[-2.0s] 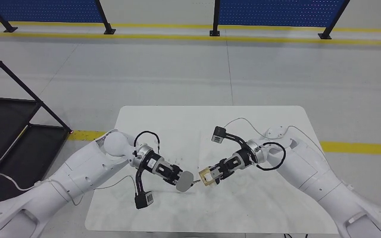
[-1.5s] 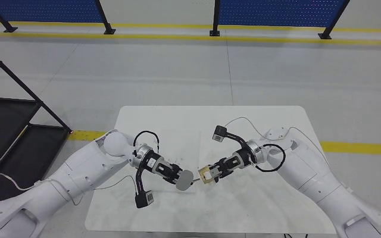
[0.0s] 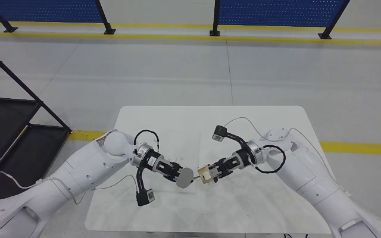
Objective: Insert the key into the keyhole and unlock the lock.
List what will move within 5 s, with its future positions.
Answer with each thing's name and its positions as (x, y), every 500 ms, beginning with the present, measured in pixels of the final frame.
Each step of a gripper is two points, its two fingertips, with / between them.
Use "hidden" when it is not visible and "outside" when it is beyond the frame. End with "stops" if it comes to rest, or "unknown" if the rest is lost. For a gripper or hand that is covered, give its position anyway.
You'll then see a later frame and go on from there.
small silver key: (195, 178) (194, 177) (194, 176) (194, 175) (195, 174) (195, 173) (196, 171) stops
robot's left gripper: (193, 182)/(193, 182) (193, 182)/(193, 182) (193, 180)/(193, 180) (192, 177)/(192, 177) (193, 176)/(193, 176) (193, 176)/(193, 176) (186, 168)/(190, 172) (169, 140)/(174, 174) (171, 136)/(175, 174) (184, 119)/(184, 163) (185, 137)/(181, 173)

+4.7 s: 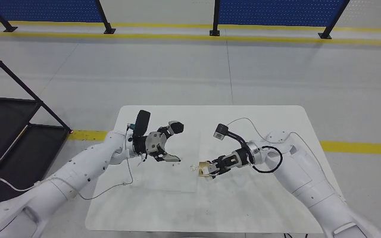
brass padlock: (210, 170) (210, 170) (210, 170) (208, 168) (206, 166) (206, 165) (205, 164) stops
small silver key: (196, 168) (196, 168) (196, 169) (194, 167) (193, 165) (192, 163) stops
robot's left gripper: (183, 124)/(179, 163) (184, 136)/(181, 171) (182, 143)/(180, 158) (181, 152)/(179, 157) (186, 155)/(182, 163) (189, 160)/(186, 163) (190, 160)/(188, 162) (190, 160)/(189, 160) stops
robot's right gripper: (202, 174)/(202, 174) (202, 174)/(202, 174) (202, 174)/(202, 174) (202, 174)/(202, 174) (198, 170)/(198, 170) (198, 170)/(198, 170) (197, 168)/(197, 168) stops

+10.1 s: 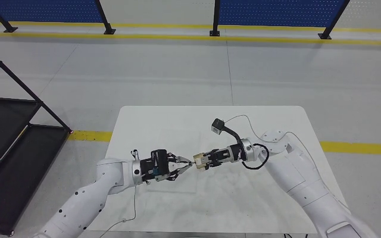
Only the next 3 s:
brass padlock: (205, 159) (205, 159) (206, 157) (213, 158) (223, 163) (223, 164) (216, 166)
small silver key: (193, 163) (193, 162) (194, 159) (202, 159) (215, 163) (215, 164) (207, 164)
robot's left gripper: (192, 161)/(192, 166) (157, 133)/(167, 171) stops
robot's right gripper: (196, 164)/(196, 164) (196, 163)/(196, 163) (196, 163)/(196, 163) (206, 157)/(206, 157) (216, 164)/(216, 164) (217, 166)/(217, 166) (211, 155)/(230, 161)

